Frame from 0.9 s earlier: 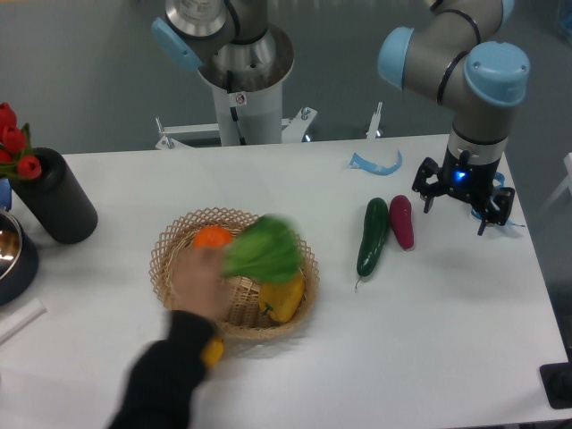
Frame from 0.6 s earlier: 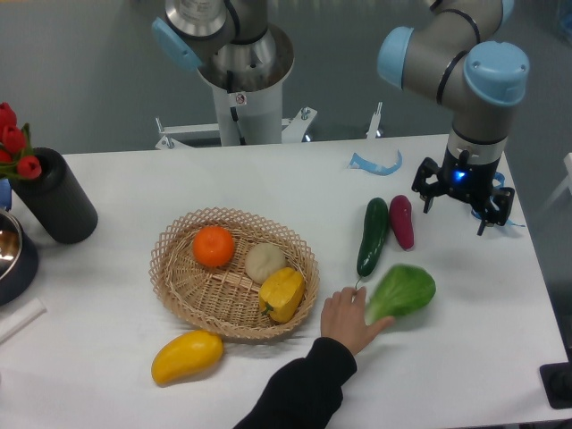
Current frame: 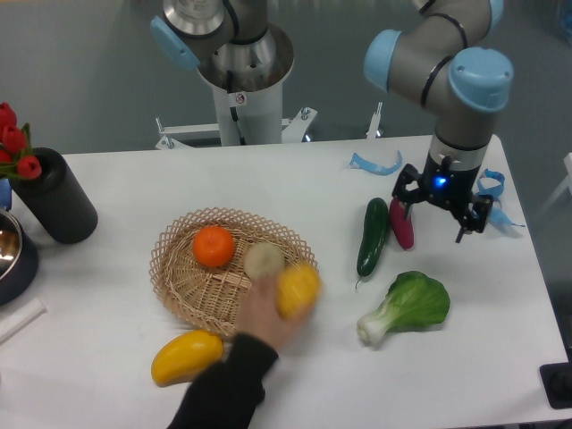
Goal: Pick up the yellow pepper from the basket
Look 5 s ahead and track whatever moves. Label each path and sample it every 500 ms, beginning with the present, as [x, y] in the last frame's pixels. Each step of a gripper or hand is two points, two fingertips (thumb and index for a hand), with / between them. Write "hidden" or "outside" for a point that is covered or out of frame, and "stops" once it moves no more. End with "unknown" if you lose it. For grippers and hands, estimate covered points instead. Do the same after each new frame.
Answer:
yellow bell pepper: [296, 290] [336, 341] [331, 333] [330, 327] [257, 289] [236, 279] [236, 279] [235, 279] [234, 281] [240, 279] [277, 256]
wicker basket: [234, 273] [233, 272] [225, 258] [221, 252] [221, 252] [221, 252] [221, 252] [221, 252] [221, 253] [219, 257] [219, 257]
orange fruit: [214, 247] [213, 245] [208, 233] [206, 227] [206, 227] [206, 227] [206, 227] [206, 227] [206, 228] [206, 232] [206, 232]
round beige bun: [265, 263] [264, 261] [255, 248] [251, 242] [251, 242] [251, 242] [251, 242] [251, 242] hidden hidden [249, 247]
yellow mango: [187, 356] [187, 356] [187, 356] [187, 356] [187, 356] [143, 353] [138, 357] stops
human hand: [308, 309]/[272, 273] [345, 358]/[326, 312] [296, 327]/[286, 300] [317, 316]/[306, 301] [260, 304]/[248, 287] [161, 364]/[133, 334] outside outside outside outside outside
gripper: [459, 238]/[410, 218] [415, 252]/[369, 228] [392, 262]/[346, 237] [393, 260]/[347, 236] [392, 256]/[345, 232] [329, 261]/[286, 234] [274, 283]/[246, 248] [255, 290]/[234, 253] [249, 298]/[230, 262] [247, 282]/[241, 275] [302, 251]/[292, 244]

